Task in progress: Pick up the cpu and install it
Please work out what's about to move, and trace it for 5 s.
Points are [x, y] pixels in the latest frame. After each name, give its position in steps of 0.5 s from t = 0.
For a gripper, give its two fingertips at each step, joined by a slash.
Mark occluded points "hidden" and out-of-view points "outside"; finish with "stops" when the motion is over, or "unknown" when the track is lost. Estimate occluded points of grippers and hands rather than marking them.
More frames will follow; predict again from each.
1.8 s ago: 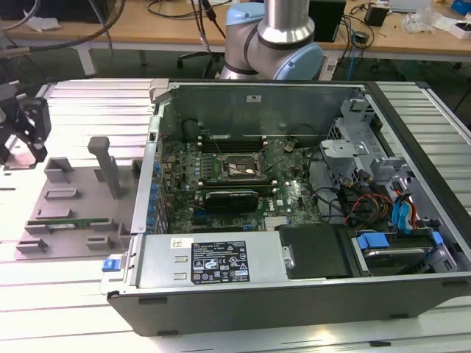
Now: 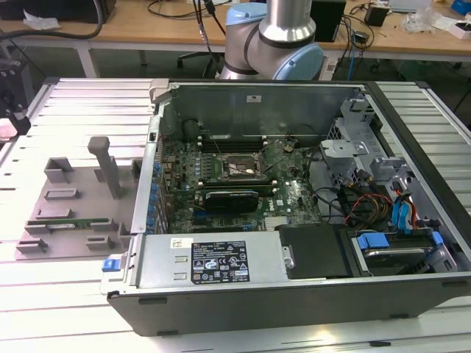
square silver CPU: [2, 130] [10, 130] [18, 130] [27, 130] [39, 130] [51, 130] [63, 130] [72, 130] [81, 129] [93, 129] [104, 129]
gripper: [29, 139]/outside [35, 139]/[0, 141] [47, 139]/[14, 141] [58, 139]/[25, 141] [69, 139]/[36, 140] [79, 139]/[46, 140] [90, 138]/[58, 140] [100, 138]/[68, 140] [109, 138]/[78, 140] [118, 138]/[87, 140] [130, 138]/[99, 140]

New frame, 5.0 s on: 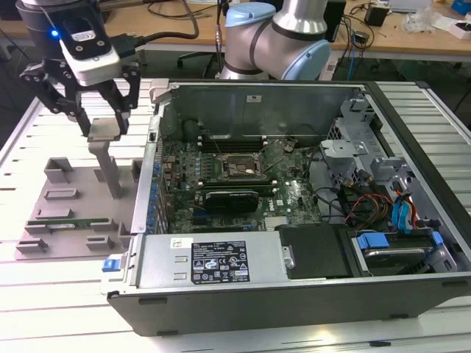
square silver CPU: [104, 129] [118, 129] [131, 129] [141, 129] [155, 129] [171, 129] [181, 129] [191, 129] [200, 128] [209, 126] [218, 124]
gripper: [130, 138]/[99, 140] [143, 137]/[113, 139] [153, 137]/[123, 139] [163, 137]/[134, 139] [174, 137]/[145, 139] [189, 137]/[160, 138] [200, 136]/[171, 138] [209, 137]/[180, 138] [215, 136]/[187, 138] [223, 131]/[196, 133] [232, 130]/[206, 131]

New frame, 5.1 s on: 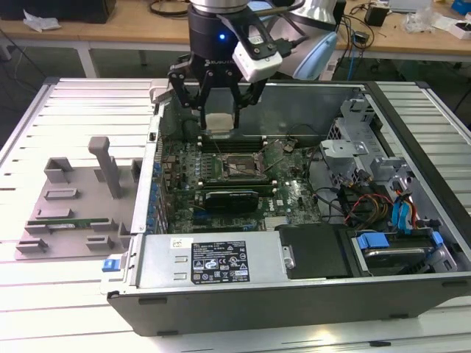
square silver CPU: [219, 124] [227, 124] [231, 126] [236, 128] [238, 129] [240, 132] [242, 133] [244, 135] [245, 136] stops
gripper: [233, 130]/[207, 131] [239, 130]/[213, 132] [244, 132]/[218, 134] [247, 134]/[222, 135] [250, 136]/[224, 137] [251, 137]/[226, 138] [253, 139]/[228, 140] [254, 140]/[230, 141] [256, 141]/[232, 142] [258, 142]/[233, 143] [259, 143]/[235, 144]

